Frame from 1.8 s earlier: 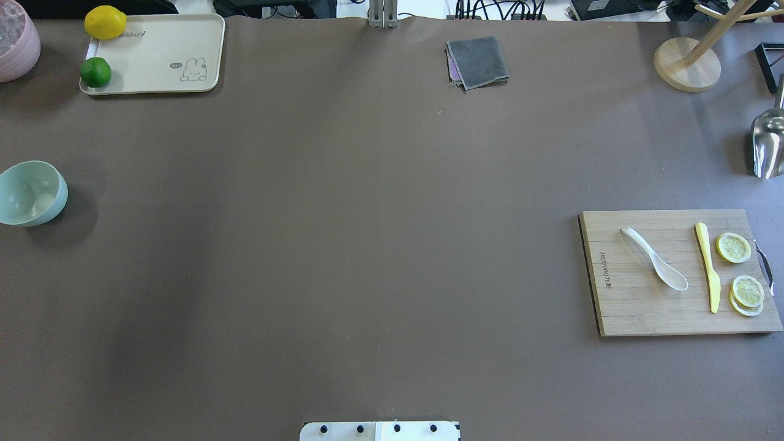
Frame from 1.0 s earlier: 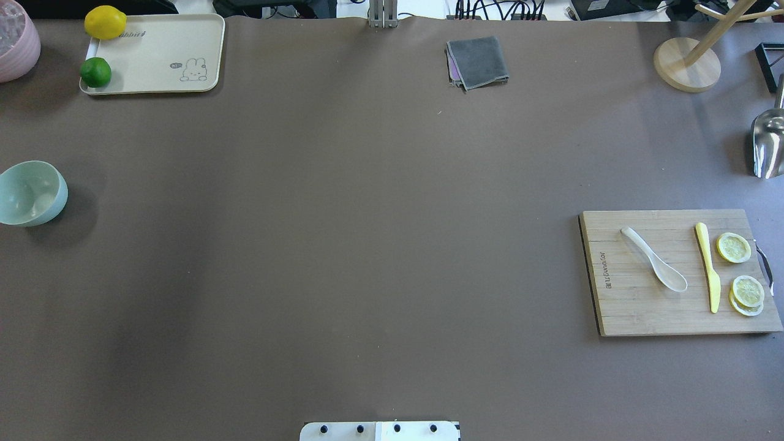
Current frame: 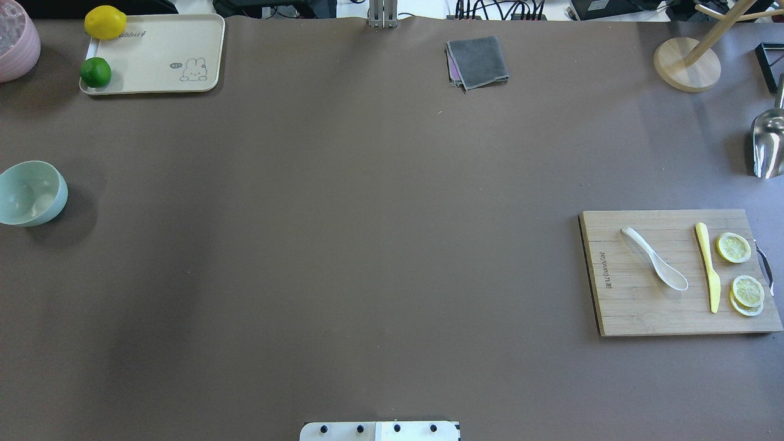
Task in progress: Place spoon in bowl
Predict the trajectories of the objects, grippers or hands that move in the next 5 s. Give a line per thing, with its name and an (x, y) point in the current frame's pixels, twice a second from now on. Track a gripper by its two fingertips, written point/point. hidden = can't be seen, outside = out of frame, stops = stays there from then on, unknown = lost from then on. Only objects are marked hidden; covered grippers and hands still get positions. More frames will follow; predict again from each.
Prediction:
light green bowl: (31, 194) (31, 194) (31, 194) (31, 194) (31, 194) (31, 194) (31, 194) (31, 194) (33, 201) (66, 169) (176, 143)
robot's left gripper: outside outside outside outside outside outside outside/(11, 231) (2, 233)/(32, 242) (21, 237)/(32, 241) (44, 218)/(45, 218) (147, 171)/(148, 171)

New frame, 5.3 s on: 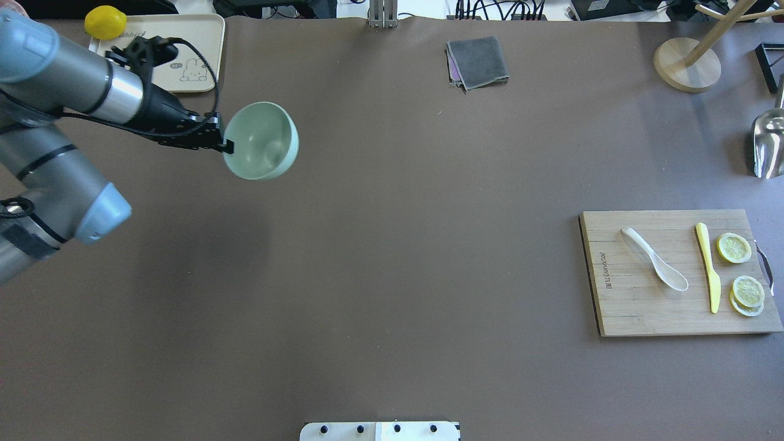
light green bowl: (261, 141) (348, 176) (364, 197) stops
robot's left gripper: (231, 179)/(232, 178) (320, 206)/(322, 206) (334, 224)/(335, 224) (332, 221)/(351, 218) (281, 189)/(322, 181) (240, 171)/(281, 166) (226, 161)/(267, 158) stops
robot's right gripper: outside (771, 160)/outside (703, 174)/(743, 168) (685, 181)/(723, 173) (665, 193)/(702, 182) (633, 224)/(667, 206) (629, 242)/(658, 225) (629, 248)/(652, 233) (630, 248)/(646, 238) (628, 250)/(643, 240) (630, 245)/(637, 241)

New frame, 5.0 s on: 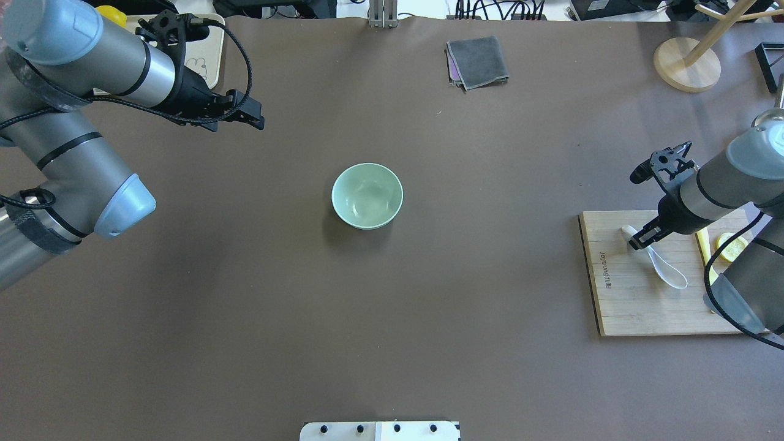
white ceramic spoon: (658, 260) (651, 249) (552, 215) (441, 180) (386, 178) (377, 186) (365, 185) stops
robot's left gripper: (222, 158)/(262, 154) (221, 157)/(262, 153) (194, 152)/(234, 150) (59, 131)/(102, 137) outside/(19, 135) outside/(11, 140) outside/(9, 147) outside/(9, 149) outside/(9, 148) outside/(8, 146) outside
robot's right gripper: (631, 245)/(637, 241) (618, 225)/(625, 221) (527, 158)/(536, 157) (424, 132)/(434, 133) (375, 153)/(385, 154) (371, 158)/(380, 159) (358, 158)/(366, 159) (357, 158)/(370, 159) (357, 126)/(399, 131) (544, 73)/(587, 74) (686, 79)/(727, 79)

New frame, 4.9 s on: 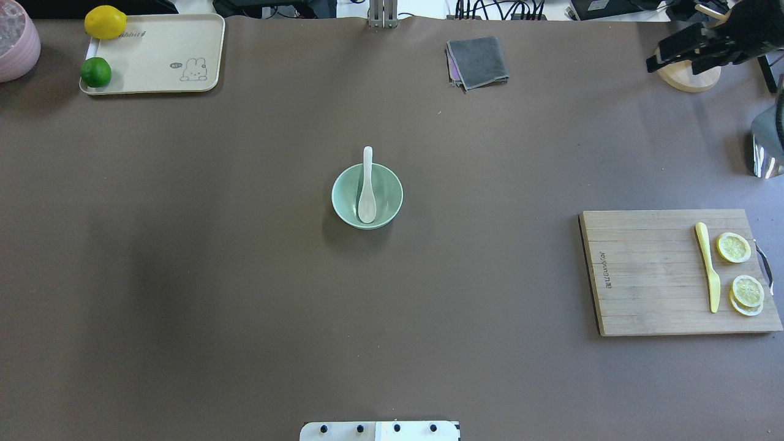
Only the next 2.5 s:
robot's right gripper: (646, 69)/(687, 71) outside outside outside stops

